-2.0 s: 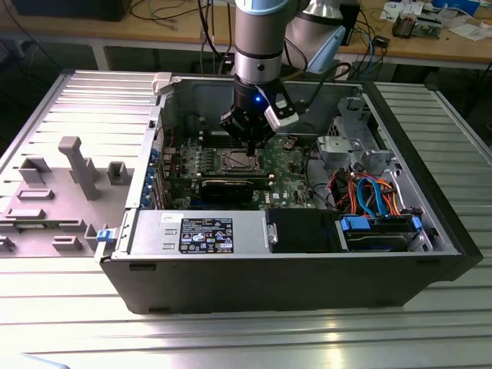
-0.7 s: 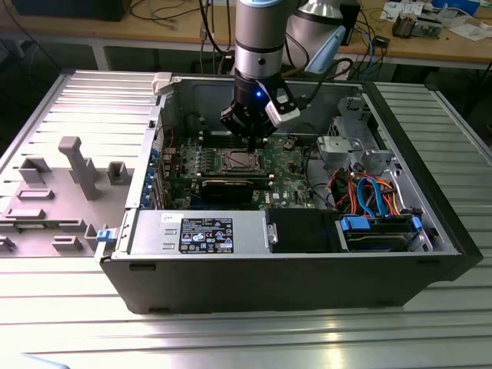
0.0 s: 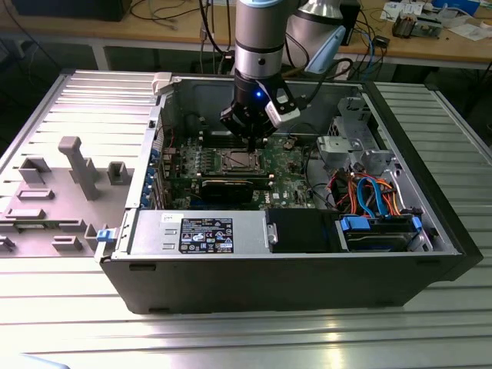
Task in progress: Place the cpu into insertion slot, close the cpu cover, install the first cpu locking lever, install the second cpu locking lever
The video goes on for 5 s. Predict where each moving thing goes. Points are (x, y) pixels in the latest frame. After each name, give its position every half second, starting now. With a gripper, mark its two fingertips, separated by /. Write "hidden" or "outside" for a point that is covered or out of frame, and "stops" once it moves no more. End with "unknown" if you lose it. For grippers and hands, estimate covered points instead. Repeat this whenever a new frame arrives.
gripper: (251, 150)/(250, 150) (251, 152)/(251, 152) (251, 154)/(251, 154) (251, 156)/(251, 156) (249, 157)/(249, 157) (248, 157)/(248, 157) (248, 157)/(247, 157) (248, 157)/(247, 157) (247, 157)/(247, 157) (243, 162)/(243, 162) (239, 163)/(239, 163)

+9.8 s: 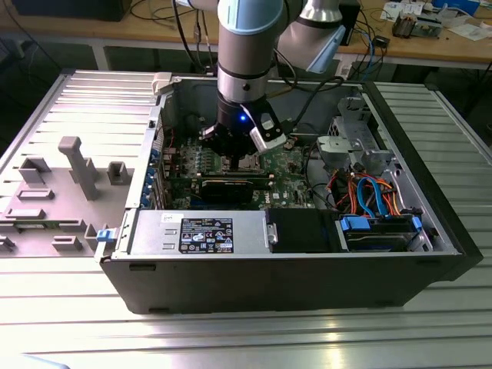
gripper: (234, 166)/(233, 166) (232, 167)/(231, 167) (227, 167)/(227, 167) (222, 169)/(222, 169) stops

